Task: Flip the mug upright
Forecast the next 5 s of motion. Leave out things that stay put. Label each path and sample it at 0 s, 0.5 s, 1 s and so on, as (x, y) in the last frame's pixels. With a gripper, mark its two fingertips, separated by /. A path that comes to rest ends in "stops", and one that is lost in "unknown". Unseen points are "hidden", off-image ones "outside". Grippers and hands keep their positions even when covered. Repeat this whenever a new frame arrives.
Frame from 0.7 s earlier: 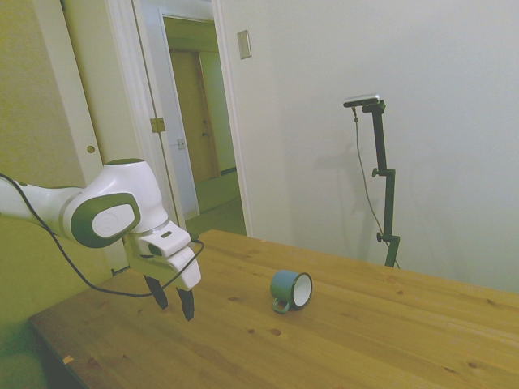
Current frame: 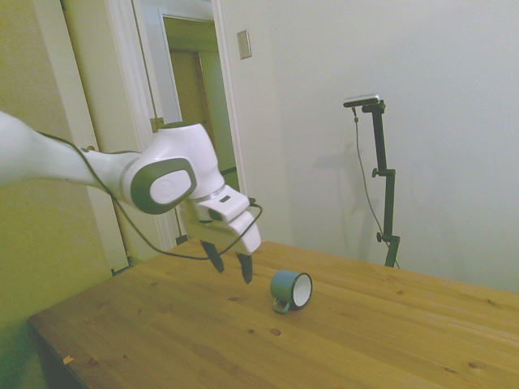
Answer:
green enamel mug: (291, 291) (291, 291) (291, 291) (291, 291) (291, 291) (291, 291) (289, 290) (283, 289) (272, 287) (275, 282) (277, 274)
gripper: (249, 279)/(224, 268) (296, 263)/(268, 254) (310, 278)/(282, 263) (313, 282)/(286, 264) (297, 285)/(274, 264) (286, 285)/(266, 262) (283, 282)/(264, 260) (281, 282)/(265, 263) (276, 276)/(270, 268) (272, 268)/(272, 267) (272, 255)/(272, 255)

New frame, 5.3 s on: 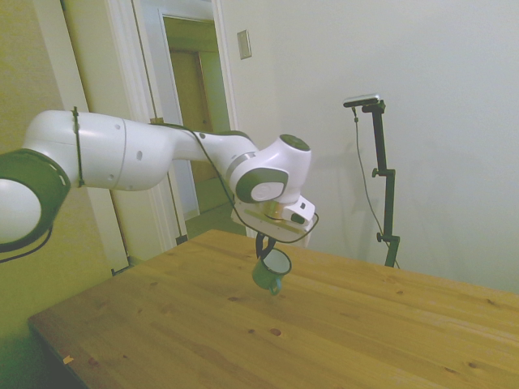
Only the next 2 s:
green enamel mug: (272, 271) (262, 287) (261, 297) (263, 299) (265, 300)
gripper: (263, 256)/(263, 256) (247, 276)/(247, 276) (248, 285)/(248, 285) (250, 285)/(250, 285) (259, 269)/(248, 268)

